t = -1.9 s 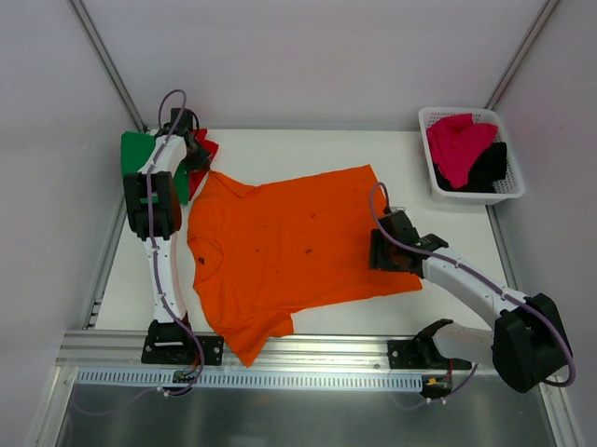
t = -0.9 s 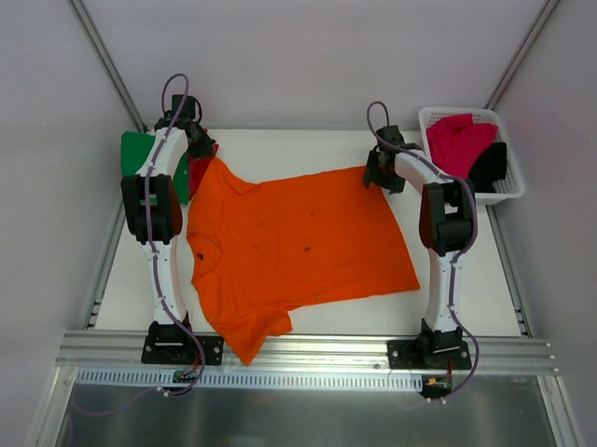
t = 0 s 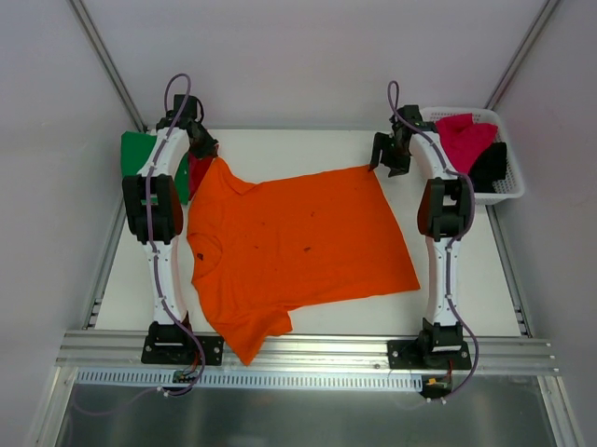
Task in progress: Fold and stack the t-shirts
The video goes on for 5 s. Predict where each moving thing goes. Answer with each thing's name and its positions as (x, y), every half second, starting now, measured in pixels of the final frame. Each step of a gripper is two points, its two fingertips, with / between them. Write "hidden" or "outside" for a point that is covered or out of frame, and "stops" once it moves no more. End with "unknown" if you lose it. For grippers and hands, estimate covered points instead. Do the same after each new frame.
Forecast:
orange t-shirt: (292, 248) (292, 248) (292, 248) (292, 248) (292, 248) (292, 248) (301, 249) (308, 246) (310, 251) (310, 257) (310, 260)
robot's left gripper: (216, 155)/(217, 155) (217, 155)/(218, 155) (219, 160)/(220, 159) (219, 161)/(220, 161) (220, 163)/(221, 162) (220, 165)/(221, 164) (223, 164)/(224, 163) (227, 162)/(228, 161) (237, 184)/(238, 183) (217, 206)/(218, 205) (214, 210)/(215, 209)
robot's right gripper: (370, 171)/(389, 176) (361, 172)/(378, 177) (360, 164)/(375, 171) (365, 165)/(374, 169) (370, 169)/(371, 169) (371, 170)/(371, 170) (393, 176)/(393, 176) (407, 162)/(407, 162) (413, 190)/(413, 190) (414, 203)/(414, 203) (416, 205)/(416, 205)

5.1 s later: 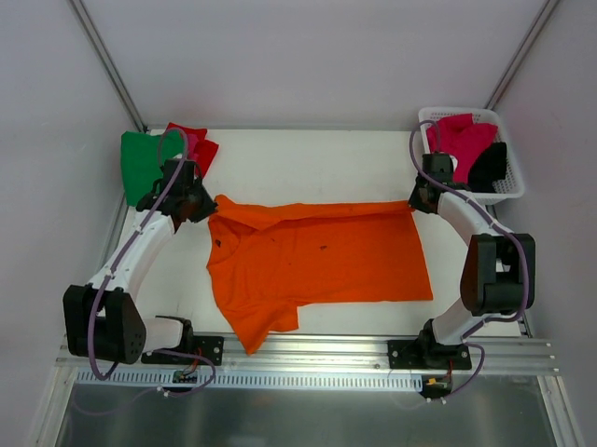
robot's left gripper: (214, 209)/(216, 208) (220, 227)/(221, 226) (212, 232)/(218, 228) (204, 231)/(232, 212) (246, 205)/(247, 205) (274, 232)/(275, 232) (264, 254)/(265, 255) (277, 249)/(278, 250) (274, 246)/(275, 247) (267, 240)/(269, 240) (263, 233)/(264, 233)
robot's right gripper: (416, 205)/(416, 205) (415, 207)/(415, 207) (414, 208)/(415, 208) (402, 205)/(430, 215) (401, 204)/(401, 204) (386, 227)/(386, 227) (383, 227)/(383, 227) stops

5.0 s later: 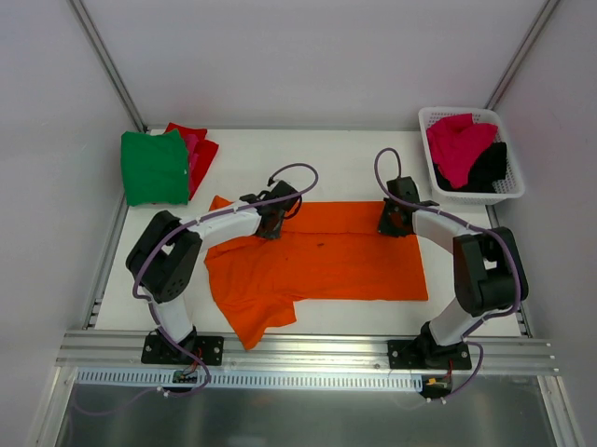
robot's left gripper: (264, 233)/(265, 233) (259, 236)/(260, 236) (254, 232)/(272, 236) (262, 235)/(276, 239) (274, 240)/(287, 246) (269, 228)/(279, 232) (267, 230)/(275, 233) (265, 228)/(267, 228) (263, 220)/(265, 221) (256, 221)/(269, 225) (259, 225)/(268, 228)

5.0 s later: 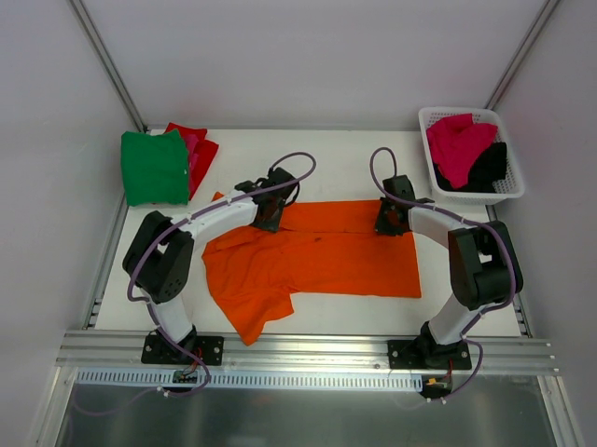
robot's left gripper: (259, 225)/(268, 228) (257, 240)/(264, 242) (255, 240)/(262, 243) (260, 236)/(267, 238) (262, 232)/(268, 235) (263, 232)/(266, 234) (263, 232)/(265, 232) (264, 227)/(266, 228) (249, 225)/(280, 238) (214, 239)/(244, 240) (208, 239)/(236, 230)

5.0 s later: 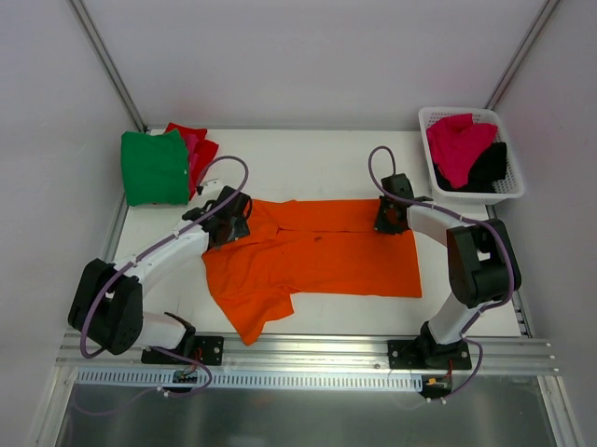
robot's left gripper: (208, 239)/(236, 230) (221, 216)/(222, 216) (238, 210)/(239, 209) (244, 207)/(245, 206) (243, 210)/(244, 210) (236, 227)/(238, 227) (218, 228)/(221, 227) (212, 223)/(214, 222) (218, 214)/(222, 212) (232, 228)/(264, 223) (219, 302)/(252, 298)
robot's right gripper: (379, 230)/(379, 230) (379, 230)/(379, 230) (379, 230)/(379, 230) (385, 208)/(385, 208) (391, 219)/(391, 219) (391, 220)/(391, 220) (391, 221)/(391, 221) (392, 221)/(392, 221) (395, 222)/(395, 222) (372, 201)/(402, 208) (390, 241)/(422, 250)

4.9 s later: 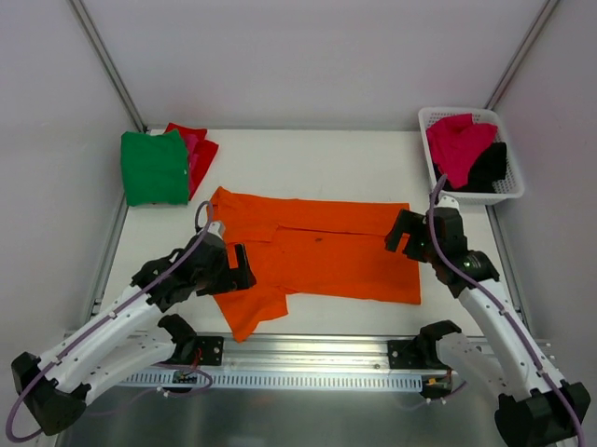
robot's left gripper: (222, 285)/(255, 280) (214, 334)/(249, 337) (221, 335)/(255, 348) (234, 323)/(264, 343) (233, 330)/(261, 343) (245, 337)/(255, 341) (244, 337)/(246, 338) (236, 335)/(237, 335) stops
robot's right gripper: (387, 238)/(419, 247) (389, 259)/(421, 267) (391, 258)/(421, 266) (392, 260)/(419, 267) (410, 261)/(417, 263) (418, 270)/(420, 270) (413, 267)/(430, 273) (415, 278)/(427, 285) (410, 286)/(422, 296) (408, 287)/(413, 291) (414, 289)/(414, 289)

